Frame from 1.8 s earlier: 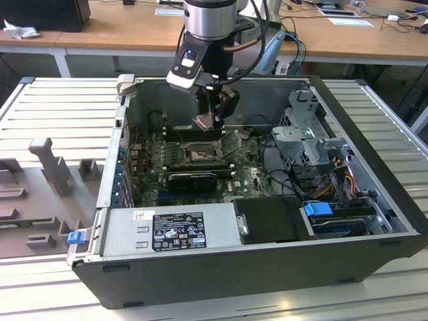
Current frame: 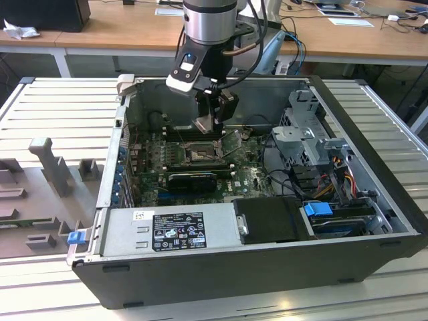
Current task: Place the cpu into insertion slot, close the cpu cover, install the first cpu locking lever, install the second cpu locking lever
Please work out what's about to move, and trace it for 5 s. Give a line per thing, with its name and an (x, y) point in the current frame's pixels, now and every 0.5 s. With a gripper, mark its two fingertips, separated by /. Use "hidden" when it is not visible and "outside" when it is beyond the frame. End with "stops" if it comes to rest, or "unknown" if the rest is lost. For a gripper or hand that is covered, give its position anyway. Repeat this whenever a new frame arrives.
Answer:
silver CPU chip: (205, 124) (205, 125) (205, 127) (205, 128) (204, 130) (204, 132) (204, 133) (204, 134) (204, 136) stops
gripper: (216, 131)/(204, 118) (215, 131)/(204, 119) (215, 133)/(204, 121) (215, 134)/(205, 122) (215, 135)/(205, 122) (215, 138)/(205, 126) (214, 140)/(205, 127) (213, 142)/(206, 129) (213, 143)/(206, 130) stops

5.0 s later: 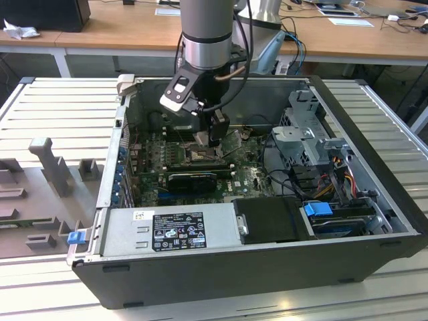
silver CPU chip: (203, 138) (203, 139) (203, 141) (203, 142) (203, 143) (203, 145) stops
gripper: (213, 146)/(205, 133) (213, 147)/(205, 134) (212, 148)/(205, 135) (212, 150)/(205, 137) (212, 151)/(205, 138) (210, 153)/(205, 139) (208, 153)/(204, 140) (208, 154)/(203, 140) stops

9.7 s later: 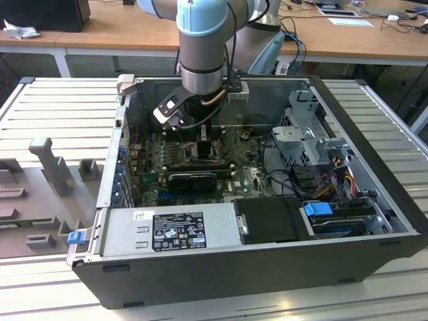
gripper: (203, 160)/(203, 146) (203, 161)/(203, 145) (204, 161)/(203, 146) (204, 161)/(203, 146) (204, 161)/(203, 145) (203, 160)/(203, 144) (203, 158)/(202, 143) (202, 153)/(202, 148) (202, 149)/(202, 149) (202, 148)/(202, 148) (203, 145)/(203, 145)

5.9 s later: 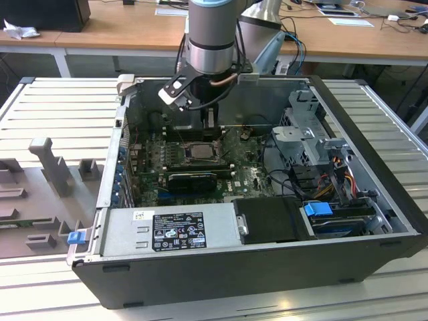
gripper: (207, 142)/(207, 141) (208, 137)/(208, 137) (208, 131)/(208, 130) (209, 125)/(209, 125) (212, 124)/(212, 124) (217, 124)/(217, 124) (220, 124)/(219, 124) (221, 124)/(221, 124) (222, 124)/(222, 124) stops

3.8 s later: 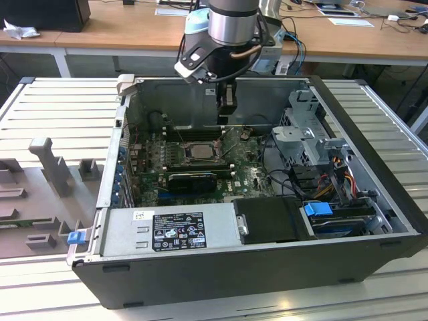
gripper: (222, 124)/(222, 124) (223, 124)/(223, 124) (224, 124)/(224, 124) (227, 124)/(227, 124) (228, 125)/(228, 124) (229, 127)/(229, 127) (236, 128)/(236, 128) (240, 129)/(240, 129) (242, 131)/(242, 130) (244, 132)/(244, 132) (244, 135)/(244, 135)

